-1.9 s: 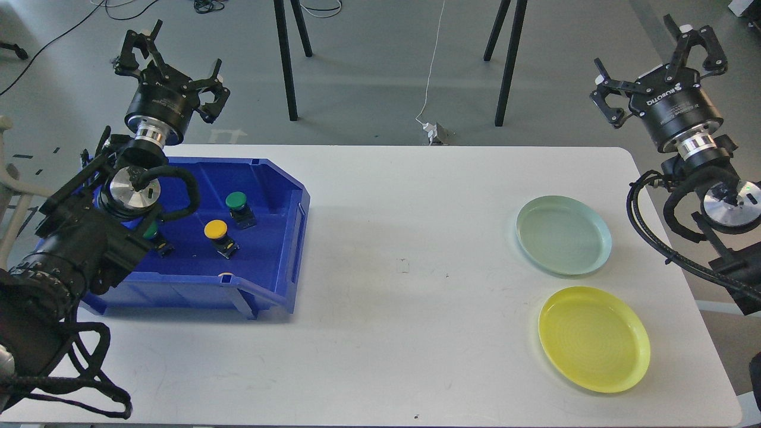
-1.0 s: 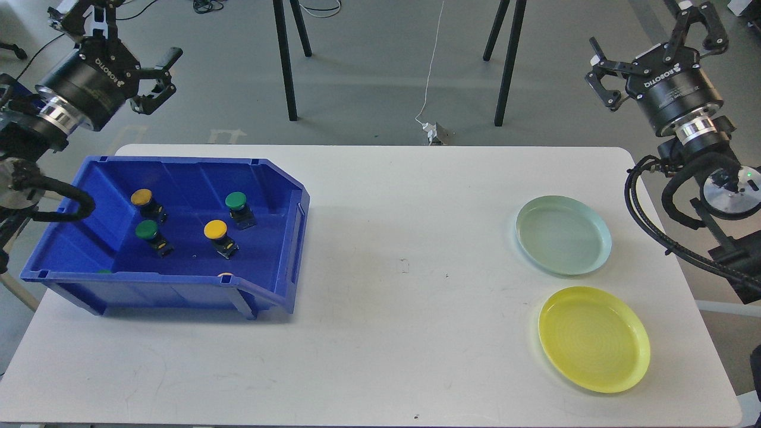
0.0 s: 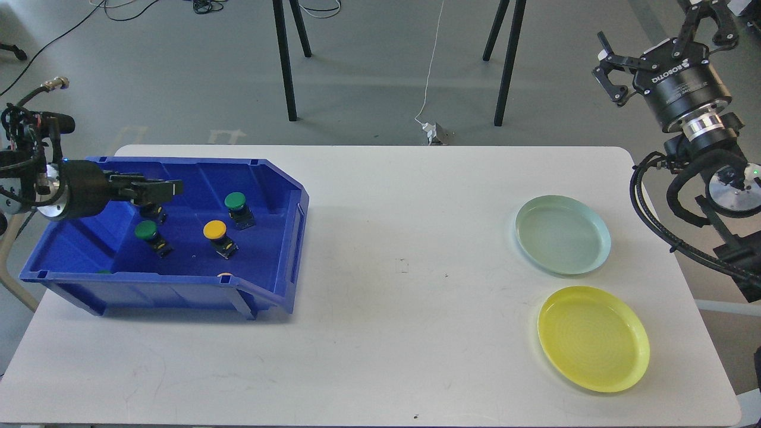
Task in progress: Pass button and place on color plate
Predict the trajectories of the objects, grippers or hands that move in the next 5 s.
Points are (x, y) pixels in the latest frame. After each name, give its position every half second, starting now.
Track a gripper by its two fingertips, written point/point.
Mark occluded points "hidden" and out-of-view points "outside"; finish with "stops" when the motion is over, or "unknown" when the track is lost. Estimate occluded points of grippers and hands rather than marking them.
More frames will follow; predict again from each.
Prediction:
green push button: (153, 238) (153, 238) (153, 238) (153, 238) (154, 235) (148, 213) (128, 151) (258, 25) (334, 25) (380, 31) (384, 32)
robot's left gripper: (171, 193)/(133, 188) (167, 220)/(128, 217) (159, 231)/(128, 227) (153, 231)/(135, 229) (148, 229)/(136, 228) (141, 210)/(130, 208) (91, 122)/(80, 122) (229, 5)/(224, 10) (344, 13)/(339, 17) (355, 20)/(350, 24) (361, 22)/(356, 26)
robot's right gripper: outside/(602, 28) outside/(604, 27) outside/(606, 28) outside/(606, 29) outside/(607, 26) outside/(613, 24) outside/(609, 28) outside/(599, 20) outside/(479, 36) (412, 15)/(390, 75) (400, 8)/(381, 58)

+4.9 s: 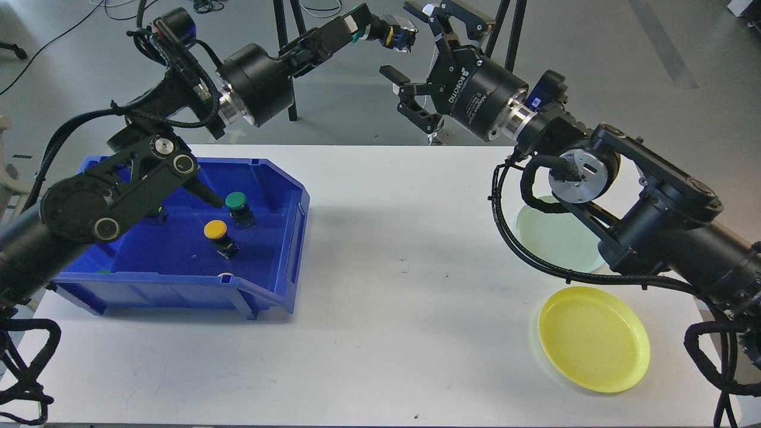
green push button: (384, 32) (383, 36) (387, 33) (514, 99) (585, 179) (587, 219) (577, 223) stops
robot's left gripper: (361, 22)/(356, 26) (361, 21)/(356, 25) (370, 15)/(346, 33) outside/(313, 2) outside outside outside outside outside (277, 134)/(242, 125) (239, 225)/(210, 203)
robot's right gripper: (401, 7)/(381, 60) (386, 24)/(380, 42) (392, 17)/(385, 35) (539, 66)/(531, 83) (605, 171)/(599, 184) (587, 221)/(581, 235) (590, 216)/(579, 241) (674, 56)/(627, 105) outside outside outside/(613, 14)

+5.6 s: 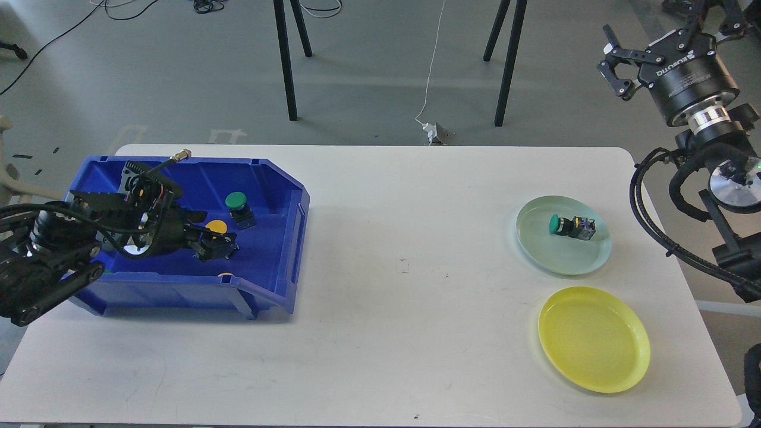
yellow push button: (220, 239) (220, 239) (240, 207) (279, 145) (317, 83) (373, 62) (402, 65) (423, 70) (424, 64) (432, 57) (517, 74)
robot's left gripper: (227, 237)/(198, 219) (223, 233)/(205, 222) (221, 232)/(210, 225) (196, 185)/(183, 176) (296, 77)/(284, 72) (390, 39)/(378, 37) (410, 61)/(398, 58) (412, 65)/(400, 61) (413, 66)/(400, 62) (423, 65)/(387, 54) outside/(330, 19)
robot's right gripper: outside/(610, 19) outside/(610, 23) outside/(611, 23) outside/(611, 23) outside/(621, 27) (579, 28)/(527, 84) (492, 29)/(454, 85) (437, 49)/(420, 79) (432, 53)/(425, 66) (439, 53)/(431, 66) (533, 53)/(525, 67)

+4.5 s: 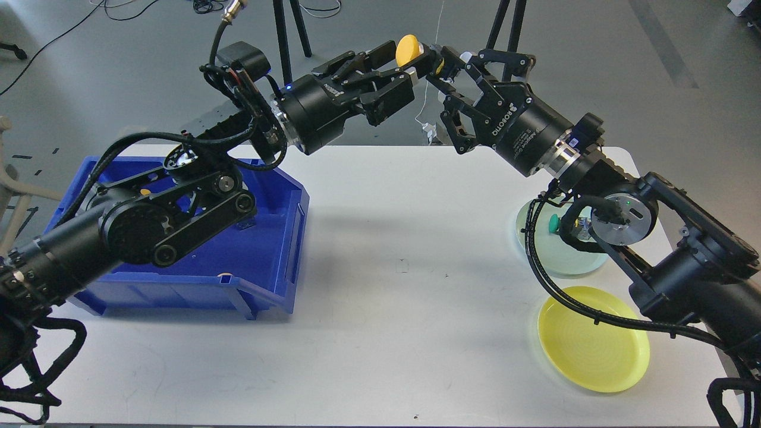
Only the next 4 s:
yellow push button: (428, 57) (512, 69) (599, 174) (602, 296) (589, 327) stops
robot's left gripper: (422, 66)/(387, 55) outside/(334, 20) outside outside/(224, 12) outside/(225, 12) outside/(225, 5) outside/(225, 6) outside/(225, 0) outside
robot's right gripper: (439, 52)/(431, 65) (528, 51)/(520, 65) (611, 169)/(605, 180) (608, 286)/(606, 296) (596, 319)/(592, 337) (597, 313)/(591, 341) (650, 219)/(625, 268) (735, 18)/(668, 76) outside

